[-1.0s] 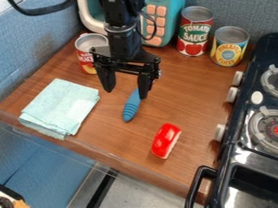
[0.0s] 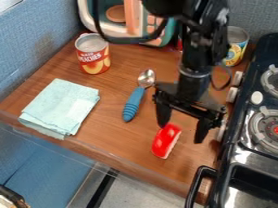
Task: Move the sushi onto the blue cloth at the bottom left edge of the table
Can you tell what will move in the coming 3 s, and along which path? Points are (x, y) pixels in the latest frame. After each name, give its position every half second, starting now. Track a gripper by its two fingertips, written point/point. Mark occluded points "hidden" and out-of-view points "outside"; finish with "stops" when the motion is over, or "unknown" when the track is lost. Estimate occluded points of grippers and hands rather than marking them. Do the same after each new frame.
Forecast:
red and white toy sushi: (166, 141) (166, 141) (167, 141) (148, 120) (115, 111) (81, 109) (47, 106)
black robot gripper: (162, 127)/(198, 142) (146, 134)/(181, 150) (148, 145)/(175, 158) (132, 128)/(156, 138) (99, 119)/(124, 127) (66, 116)/(91, 123) (32, 114)/(58, 119)

